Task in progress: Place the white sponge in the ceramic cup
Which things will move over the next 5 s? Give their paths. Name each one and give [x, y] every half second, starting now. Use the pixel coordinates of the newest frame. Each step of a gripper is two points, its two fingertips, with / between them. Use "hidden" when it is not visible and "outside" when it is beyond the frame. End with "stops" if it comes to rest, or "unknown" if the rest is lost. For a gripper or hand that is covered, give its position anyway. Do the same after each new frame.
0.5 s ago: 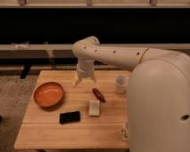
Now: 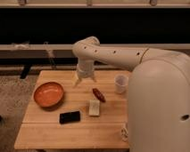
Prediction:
robot's right gripper: [74, 88]/[93, 82] [74, 88]/[93, 82] [74, 88]/[93, 82] [74, 88]/[93, 82] [75, 89]/[94, 84] [75, 98]/[95, 94] [85, 105]/[103, 102] [85, 108]/[104, 106] [84, 109]/[102, 107] [84, 110]/[100, 108] [91, 107]/[95, 106]

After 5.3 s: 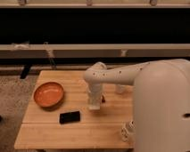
white sponge: [95, 101] [99, 88] [104, 77] [111, 74] [118, 74] [121, 74] [122, 74] [124, 75] [122, 78] [122, 83] [122, 83]
robot's right gripper: [93, 102]/[94, 102] [97, 89]/[98, 89] [103, 76]/[104, 76] [109, 73]/[110, 72] [116, 73]/[117, 73] [118, 73]/[119, 73] [117, 73]/[124, 73] [113, 74]/[130, 73] [113, 74]/[130, 74] [112, 73]/[129, 72] [111, 70]/[128, 69]

